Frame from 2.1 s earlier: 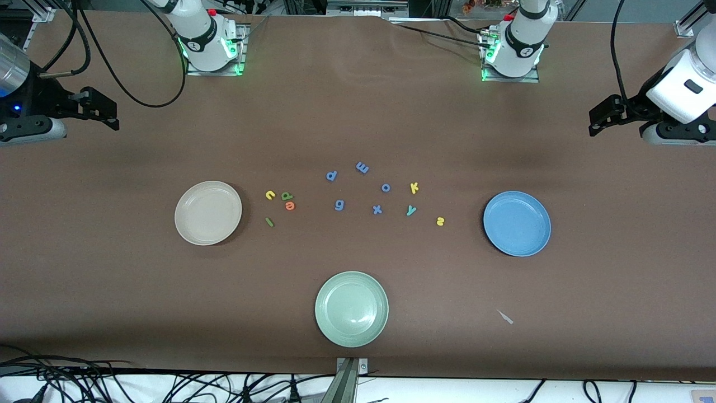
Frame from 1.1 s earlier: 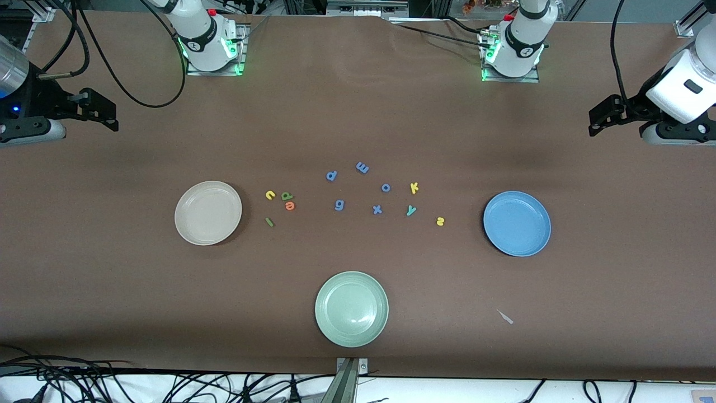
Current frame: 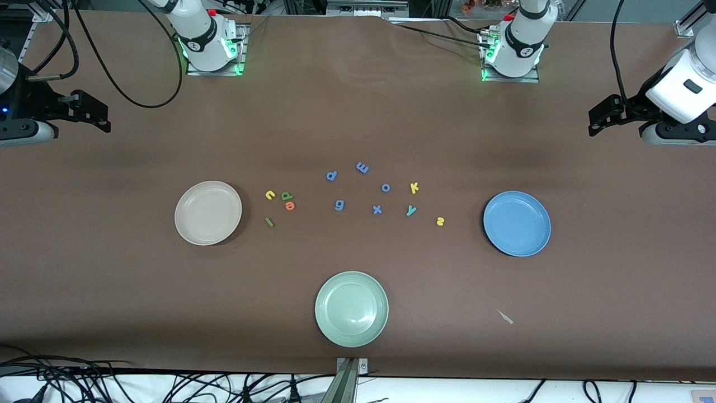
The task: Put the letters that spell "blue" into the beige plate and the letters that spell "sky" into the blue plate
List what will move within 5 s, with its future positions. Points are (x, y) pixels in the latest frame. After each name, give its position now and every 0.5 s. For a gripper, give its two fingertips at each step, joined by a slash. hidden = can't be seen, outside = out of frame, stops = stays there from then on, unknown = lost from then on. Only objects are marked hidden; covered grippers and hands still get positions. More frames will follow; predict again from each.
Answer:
robot's left gripper: (592, 131)/(638, 132) (592, 131)/(638, 132) (592, 131)/(638, 132) (592, 131)/(638, 132) (592, 131)/(638, 132) (592, 131)/(638, 132) (592, 131)/(637, 132) (591, 131)/(637, 132) (588, 136)/(633, 139) (583, 141)/(629, 144) (572, 137)/(616, 141)

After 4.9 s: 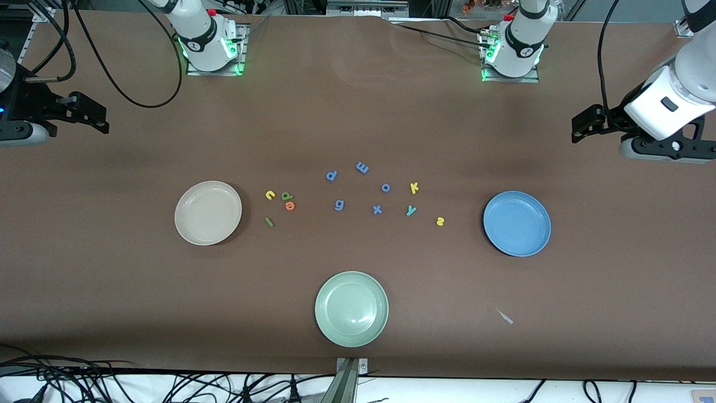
robot's left gripper: (575, 138)/(620, 141) (565, 138)/(609, 142) (527, 141)/(567, 148) (469, 161)/(503, 174) (419, 196)/(446, 212) (404, 201)/(429, 216) (399, 201)/(418, 213) (405, 205)/(412, 210) (423, 200)/(431, 205) (499, 218)/(507, 224) (489, 211)/(509, 227)
robot's right gripper: (59, 133)/(106, 130) (59, 133)/(106, 130) (59, 133)/(106, 130) (59, 133)/(106, 130) (58, 133)/(106, 130) (56, 133)/(103, 130) (57, 133)/(104, 130) (59, 133)/(106, 130) (73, 148)/(118, 146) (114, 169)/(155, 164) (169, 189)/(207, 185)

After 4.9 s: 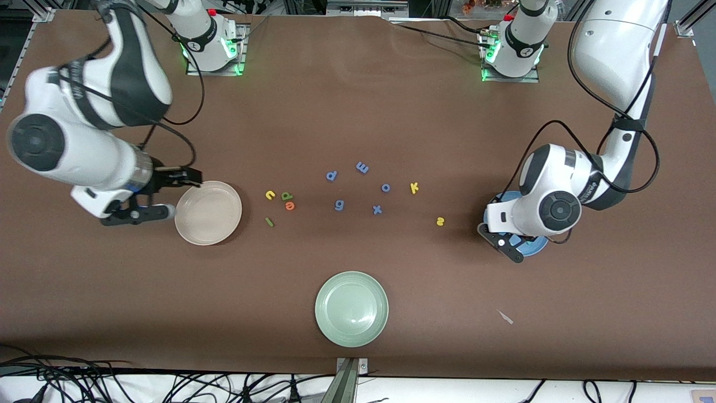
yellow letter s: (440, 222) (440, 222) hidden hidden hidden hidden hidden (503, 223) stops
robot's left gripper: (496, 213)/(513, 228) (444, 207)/(472, 221) (433, 216)/(456, 227) (434, 215)/(451, 224) (438, 219)/(444, 222) (453, 215)/(460, 218) (500, 215)/(509, 220) (468, 201)/(496, 215) (419, 191)/(449, 194) (400, 183)/(428, 181) (406, 186)/(427, 186)
robot's right gripper: (157, 188)/(195, 183) (210, 198)/(243, 198) (246, 190)/(275, 195) (252, 194)/(280, 198) (253, 195)/(279, 199) (256, 196)/(278, 200) (256, 196)/(277, 200) stops

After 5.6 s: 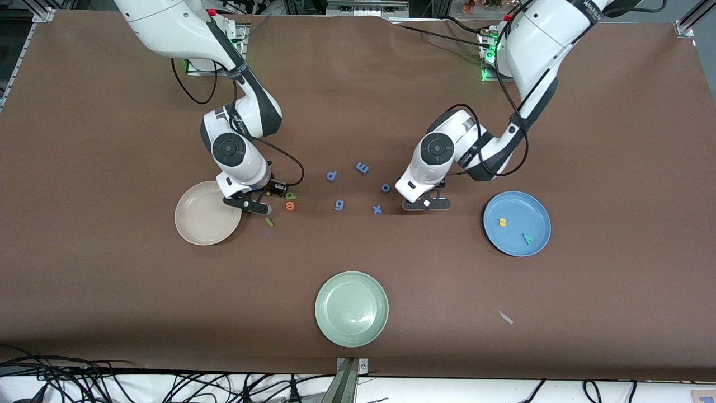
yellow letter u: (270, 195) (270, 195) (270, 195) hidden hidden (232, 208) (232, 208) hidden hidden hidden hidden
robot's left gripper: (414, 189)/(421, 189) (458, 194)/(466, 195) (501, 201)/(518, 206) (490, 205)/(524, 216) (545, 192)/(593, 201) (577, 176)/(625, 179) (573, 148)/(618, 150) (571, 148)/(616, 150) (576, 145)/(621, 146) stops
robot's right gripper: (263, 190)/(280, 195) (263, 189)/(279, 193) (266, 190)/(276, 192) (259, 194)/(268, 195) (227, 203)/(237, 203) (217, 204)/(235, 203) (238, 206)/(257, 207) (258, 221)/(276, 224) (264, 222)/(281, 226) (262, 221)/(280, 225) (262, 223)/(276, 225)

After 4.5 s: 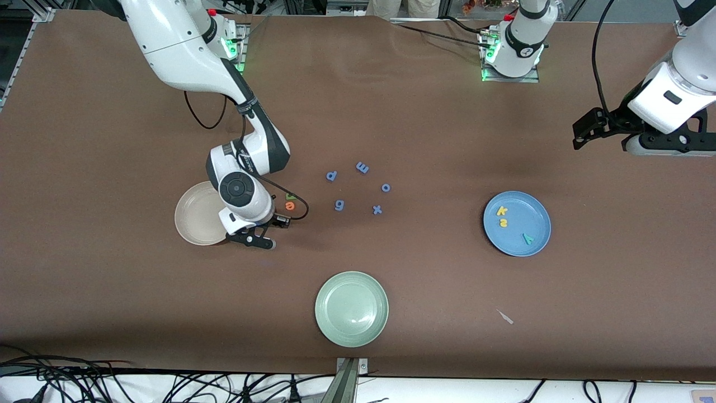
robot's right gripper: (262, 221)/(280, 225) (262, 223)/(274, 225) (264, 224)/(267, 225) (227, 213)/(230, 213) (210, 200)/(228, 200) (247, 196)/(273, 200) (268, 205)/(292, 210) (277, 204)/(301, 210) (284, 207)/(298, 210) (276, 208)/(285, 210) (219, 203)/(229, 203)

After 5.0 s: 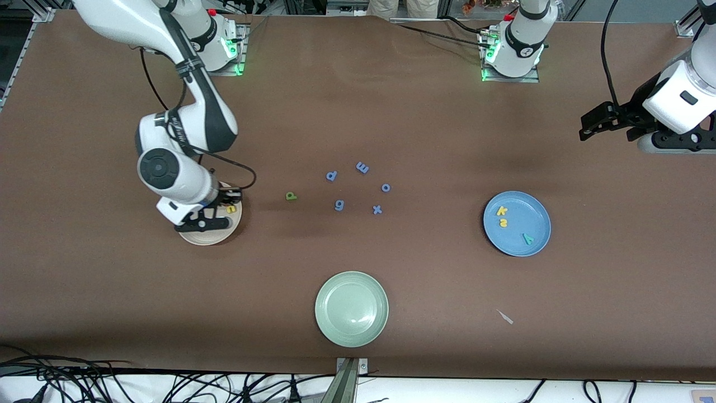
green letter b: (291, 196) (291, 196) (291, 196) (291, 196) (291, 196) (291, 196) (291, 196) (288, 198) (255, 200) (209, 206) (209, 215)
robot's right gripper: (221, 204)/(230, 203) (203, 202)/(223, 199) (225, 194)/(251, 195) (265, 188)/(290, 193) (275, 191)/(298, 197) (278, 192)/(298, 197) (283, 194)/(296, 197) (284, 196)/(295, 198) (256, 198)/(268, 199) (195, 210)/(208, 207) (188, 210)/(209, 205)

